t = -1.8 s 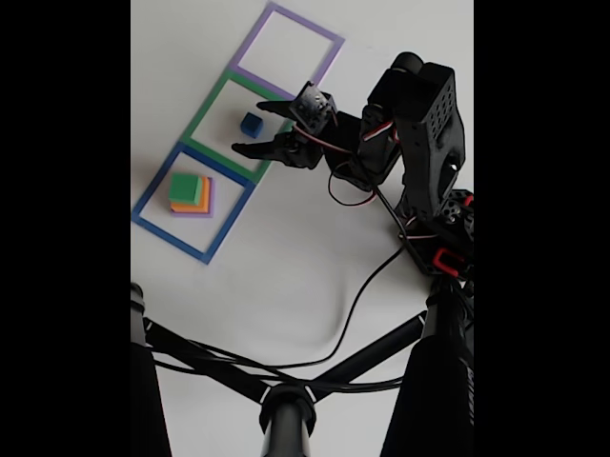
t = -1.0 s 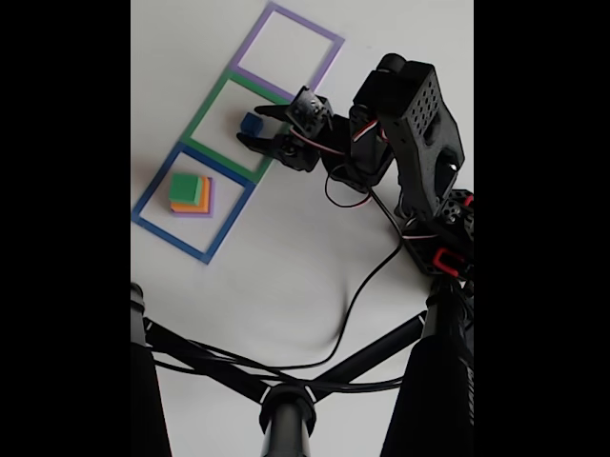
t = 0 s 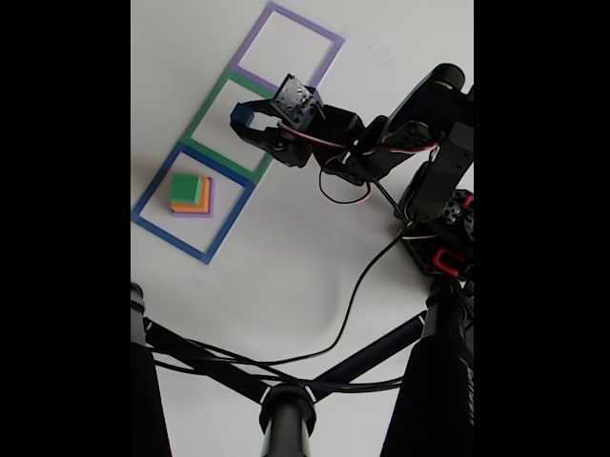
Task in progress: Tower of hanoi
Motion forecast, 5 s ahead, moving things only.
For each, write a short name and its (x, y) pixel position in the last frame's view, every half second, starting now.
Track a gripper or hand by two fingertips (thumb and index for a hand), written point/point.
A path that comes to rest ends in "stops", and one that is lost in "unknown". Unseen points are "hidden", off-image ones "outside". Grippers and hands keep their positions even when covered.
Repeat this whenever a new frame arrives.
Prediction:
small blue cube: (242, 115) (246, 98) (252, 105) (260, 148) (222, 169) (180, 182) (173, 185) (177, 184) stops
black robot gripper: (231, 123)/(243, 104) (235, 112)/(248, 87) (241, 123)/(253, 94) (249, 168)/(256, 135) (212, 186)/(217, 156) (170, 195)/(176, 170) (162, 197)/(170, 172) (167, 197)/(173, 172) (168, 197)/(174, 169) (170, 200)/(178, 163) (189, 173)/(194, 144)

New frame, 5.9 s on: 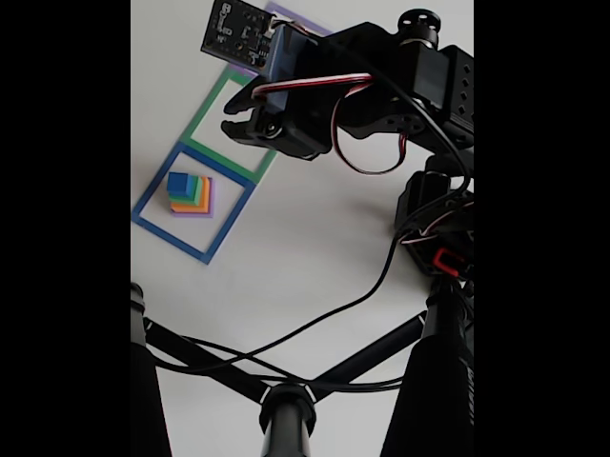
black robot gripper: (221, 125)/(224, 110) (243, 119)/(247, 109) (266, 114)/(270, 107) (288, 109)/(294, 105) (304, 125)/(309, 123) (315, 138)/(320, 137) (320, 149)/(324, 146) stops

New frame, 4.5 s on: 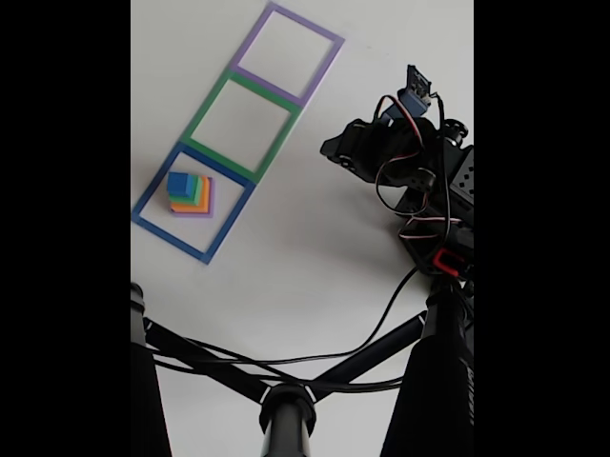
small blue cube: (179, 184) (179, 184) (179, 184) (179, 184) (179, 184) (179, 184) (179, 184) (178, 184) (179, 153) (211, 80) (282, 18)
green block: (186, 189) (186, 189) (186, 189) (186, 189) (186, 189) (186, 189) (186, 189) (184, 189) (184, 160) (214, 91) (283, 31)
orange block: (190, 194) (190, 194) (190, 194) (190, 194) (190, 194) (190, 194) (190, 194) (189, 194) (188, 167) (217, 103) (284, 43)
purple block: (193, 197) (193, 197) (193, 197) (193, 197) (193, 197) (193, 197) (193, 197) (192, 197) (192, 173) (220, 112) (284, 52)
human hand: outside outside outside outside outside outside outside (240, 171)/(170, 163) (217, 178)/(165, 171) (245, 119)/(195, 108) (306, 62)/(262, 42)

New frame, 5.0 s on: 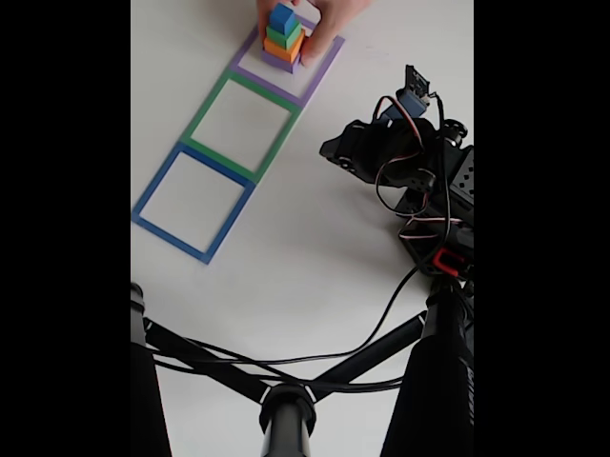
black robot gripper: (319, 151)/(324, 146) (319, 151)/(324, 146) (319, 151)/(324, 146) (319, 151)/(324, 146) (319, 151)/(324, 146) (318, 150)/(322, 144) (305, 130)/(310, 125) (272, 63)/(280, 58) (288, 15)/(297, 11) (340, 12)/(348, 9) (322, 30)/(347, 16)
human hand: (306, 62)/(262, 42) (397, 5)/(367, 0) outside outside outside outside outside outside outside outside outside

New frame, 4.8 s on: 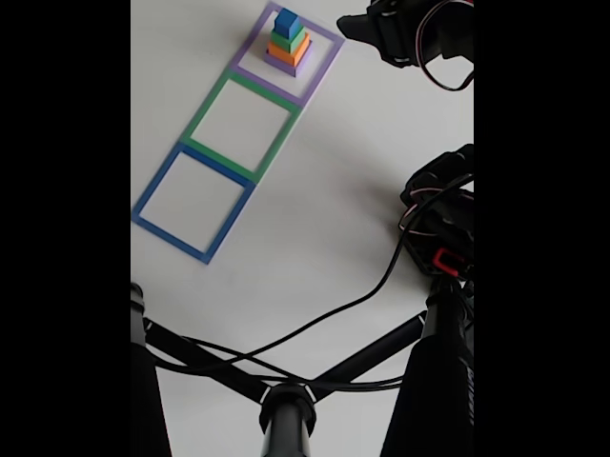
small blue cube: (287, 23) (287, 23) (287, 23) (287, 23) (287, 23) (287, 23) (287, 23) (288, 19) (275, 8) hidden (338, 6)
black robot gripper: (336, 22)/(345, 19) (305, 38)/(346, 14) (290, 41)/(331, 17) (280, 40)/(322, 14) (267, 40)/(308, 13) (261, 34)/(298, 9) (266, 27)/(293, 9) (273, 23)/(293, 9) (262, 12)/(284, 0) (287, 0)/(308, 0) (321, 21)/(343, 0)

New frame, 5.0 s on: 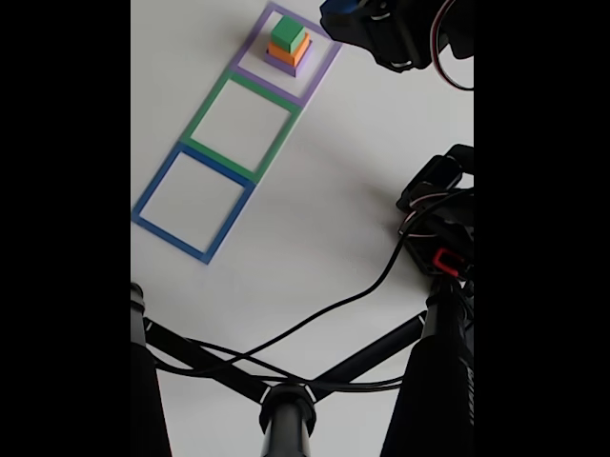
small blue cube: (338, 6) (283, 84) (273, 95) (262, 107) (252, 118) (250, 121) stops
black robot gripper: (321, 21)/(343, 0) (274, 97)/(291, 72) (263, 107)/(279, 84) (252, 116)/(267, 95) (241, 126)/(255, 107) (232, 130)/(250, 104) (224, 134)/(245, 101) (232, 89)/(246, 68) (324, 46)/(336, 33) (330, 43)/(351, 27) (315, 51)/(348, 29)

